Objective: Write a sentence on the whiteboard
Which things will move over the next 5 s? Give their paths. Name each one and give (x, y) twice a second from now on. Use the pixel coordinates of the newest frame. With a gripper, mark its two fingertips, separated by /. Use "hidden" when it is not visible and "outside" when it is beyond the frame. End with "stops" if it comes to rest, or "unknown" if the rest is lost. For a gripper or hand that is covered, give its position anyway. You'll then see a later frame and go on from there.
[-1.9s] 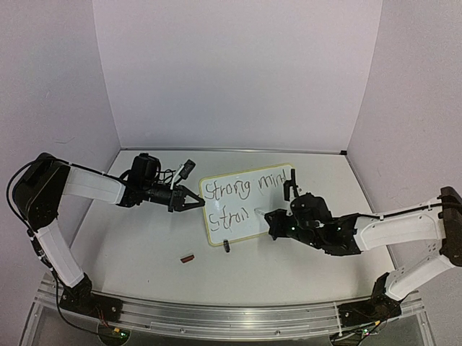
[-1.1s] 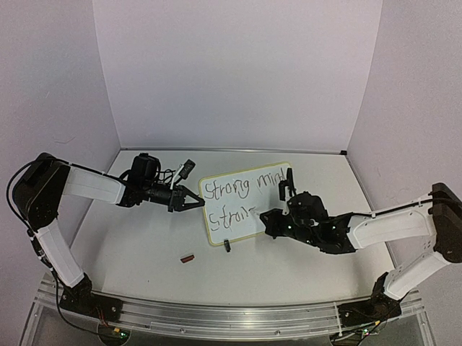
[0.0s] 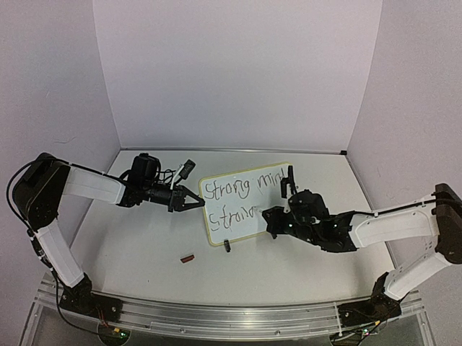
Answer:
white marker pen: (266, 214) (267, 221) (266, 228) (263, 229) (268, 213) (283, 212) (281, 212) (278, 211) (276, 210) (278, 216) (281, 218)
right gripper: (262, 215)/(263, 211) (263, 222)/(265, 218) (262, 228)/(264, 225) (259, 230)/(261, 226) (264, 213)/(266, 210) (279, 213)/(281, 209) (277, 212)/(279, 209) (275, 211)/(277, 208) (273, 211)/(274, 207) (276, 217)/(277, 213) (278, 219)/(280, 215)

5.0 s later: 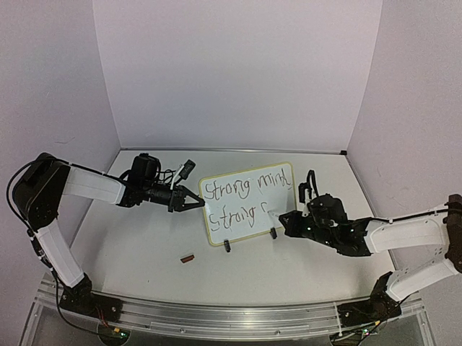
white marker pen: (282, 218) (279, 217) (280, 217) (282, 218) (279, 217) (282, 208) (283, 211) (282, 214) (284, 217) (283, 207) (287, 209)
right gripper: (279, 219)/(280, 216) (276, 218)/(278, 214) (277, 218)/(279, 214) (279, 219)/(280, 216) (275, 218)/(277, 214) (279, 209)/(280, 205) (279, 211)/(281, 207) (278, 214)/(280, 211) (281, 218)/(282, 214) (279, 208)/(281, 204) (283, 209)/(285, 205)

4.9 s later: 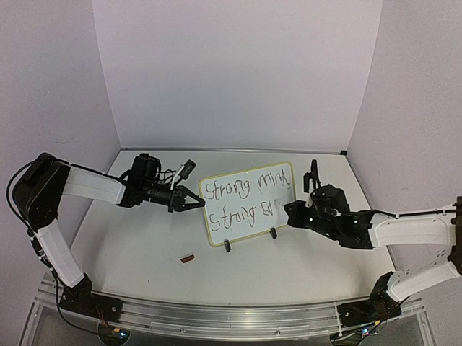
white marker pen: (287, 208) (285, 211) (289, 220) (288, 213) (292, 217) (295, 205) (294, 201) (295, 210) (300, 216) stops
right gripper: (284, 208)/(285, 205) (282, 212)/(284, 208) (286, 221)/(287, 217) (285, 213)/(287, 210) (289, 218)/(290, 214) (291, 205)/(293, 201) (291, 202)/(293, 198) (291, 211)/(293, 207) (296, 217)/(298, 213) stops

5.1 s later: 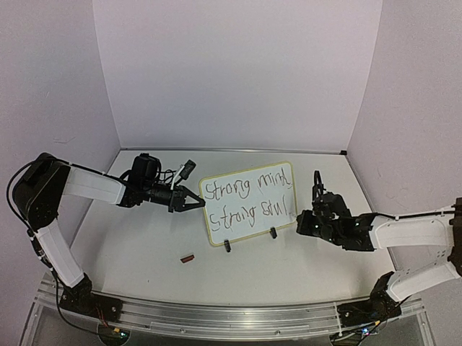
white marker pen: (300, 218) (299, 218) (308, 210) (304, 208) (297, 209) (269, 226) (258, 245) (256, 246) (259, 246) (267, 236) (276, 227)
left gripper: (205, 202)/(205, 205) (205, 202)/(205, 205) (205, 203)/(205, 206) (186, 193)/(193, 200) (174, 187)/(186, 199) (209, 212)/(216, 231) (243, 241)/(246, 258) (250, 250)/(252, 258) (257, 251)/(258, 256) (264, 247)/(264, 251) (267, 242)/(267, 246)
right gripper: (297, 219)/(298, 216) (295, 219)/(297, 216) (304, 210)/(305, 207) (299, 209)/(300, 205) (291, 210)/(292, 206) (268, 228)/(267, 223) (258, 246)/(255, 242) (255, 247)/(253, 243) (264, 238)/(257, 236) (272, 225)/(265, 223) (280, 214)/(273, 211)

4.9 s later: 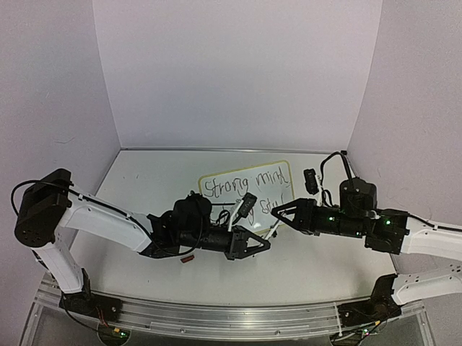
white marker pen: (274, 228) (283, 221) (293, 214) (302, 208) (306, 208) (307, 208) (307, 209) (308, 210) (308, 210) (300, 213) (283, 218)
red marker cap: (187, 258) (187, 258) (187, 258) (187, 258) (187, 258) (188, 258) (189, 259) (190, 259) (189, 260) (198, 256) (218, 246)
left gripper: (269, 243)/(270, 247) (249, 239)/(251, 243) (228, 236)/(232, 240) (199, 243)/(205, 250) (184, 254)/(190, 260) (185, 257)/(189, 263) (188, 257)/(190, 263) (188, 258)/(190, 263) (187, 259)/(190, 264) (196, 256)/(198, 260) (216, 250)/(218, 253)
right gripper: (279, 215)/(271, 212) (288, 210)/(282, 207) (297, 206)/(293, 201) (306, 202)/(303, 197) (310, 202)/(307, 196) (311, 202)/(308, 196) (312, 202)/(309, 197) (313, 203)/(310, 198) (313, 204)/(310, 198) (305, 206)/(303, 201) (289, 210)/(287, 205)

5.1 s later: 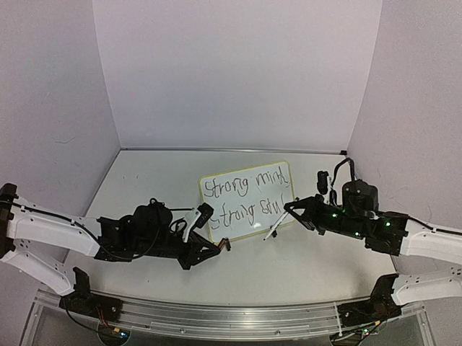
white marker pen: (281, 218) (272, 223) (266, 227) (261, 230) (259, 230) (258, 231) (256, 234) (251, 234) (247, 236) (243, 239) (240, 240)
red marker cap: (221, 245) (234, 256) (239, 257) (241, 258) (241, 258) (241, 258) (241, 258) (243, 256) (240, 259) (237, 262) (235, 263)
left gripper: (219, 249)/(220, 252) (231, 260)/(232, 263) (236, 260)/(236, 264) (238, 261)/(239, 265) (238, 262)/(239, 265) (238, 262)/(239, 265) (238, 262)/(239, 265) (241, 260)/(241, 264) (239, 263)/(239, 266) (237, 265)/(237, 269) (235, 267)/(235, 270)
right gripper: (287, 210)/(284, 206) (277, 214)/(274, 210) (270, 218)/(268, 214) (266, 218)/(264, 215) (264, 219)/(262, 215) (263, 220)/(261, 216) (259, 223)/(257, 219) (250, 225)/(249, 221) (246, 228)/(244, 224) (241, 231)/(240, 227) (237, 231)/(236, 228)

